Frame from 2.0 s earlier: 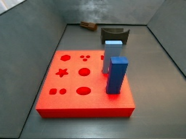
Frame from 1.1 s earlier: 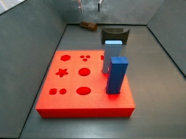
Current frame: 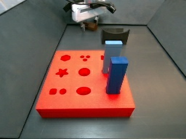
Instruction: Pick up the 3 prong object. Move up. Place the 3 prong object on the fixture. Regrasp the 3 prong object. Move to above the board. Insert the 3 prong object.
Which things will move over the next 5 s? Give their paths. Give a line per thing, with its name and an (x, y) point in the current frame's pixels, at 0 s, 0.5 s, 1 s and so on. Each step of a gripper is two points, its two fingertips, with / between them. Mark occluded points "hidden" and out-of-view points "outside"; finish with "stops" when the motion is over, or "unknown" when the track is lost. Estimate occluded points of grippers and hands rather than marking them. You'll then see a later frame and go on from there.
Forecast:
brown three-prong object: (89, 26) (89, 27) (88, 27) (89, 22) (89, 18) (90, 11) (90, 0) hidden (105, 17) (109, 16) (116, 13)
gripper: (95, 27)/(85, 31) (92, 28)/(88, 30) (92, 28)/(87, 30) (93, 27)/(88, 29) (93, 20)/(88, 22) (93, 13)/(88, 15) (93, 1)/(88, 3) (96, 1)/(90, 3) (106, 17)/(98, 17) (114, 22)/(106, 22) (120, 17)/(112, 18)

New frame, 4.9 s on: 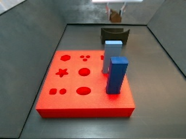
brown three-prong object: (115, 16) (119, 1) (119, 2) (118, 8) (117, 25) (116, 28) (116, 31) stops
gripper: (119, 21)/(111, 21) (123, 5)/(114, 6) (123, 4)/(114, 4) (122, 14)/(113, 14) (120, 29)/(112, 28) (125, 33)/(108, 32) (128, 20)/(110, 19) (131, 9)/(111, 7) (133, 2)/outside (132, 2)/outside (131, 1)/outside

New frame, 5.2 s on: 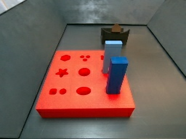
brown three-prong object: (116, 31) (116, 31) (116, 31) (116, 31) (116, 31) (116, 31) hidden hidden (115, 5) hidden hidden
gripper: outside outside outside (128, 1)/(108, 0) (124, 16)/(106, 16) (123, 26)/(106, 26) (118, 31)/(111, 31) (118, 22)/(110, 23) (119, 8)/(110, 8) outside outside

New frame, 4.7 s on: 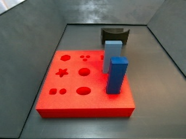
brown three-prong object: hidden hidden hidden hidden hidden hidden (83, 17) (85, 28) (86, 39) (84, 42) (84, 43)
gripper: outside outside outside outside outside outside (94, 18)/(82, 14) (93, 32)/(84, 27) (91, 43)/(84, 38) (90, 45)/(83, 39) (90, 45)/(83, 40)

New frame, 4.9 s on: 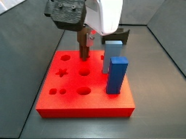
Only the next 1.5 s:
brown three-prong object: (84, 42) (86, 45) (87, 47) (89, 49)
gripper: (90, 45)/(83, 40) (90, 45)/(83, 40) (94, 51)/(88, 45) (94, 52)/(88, 46)

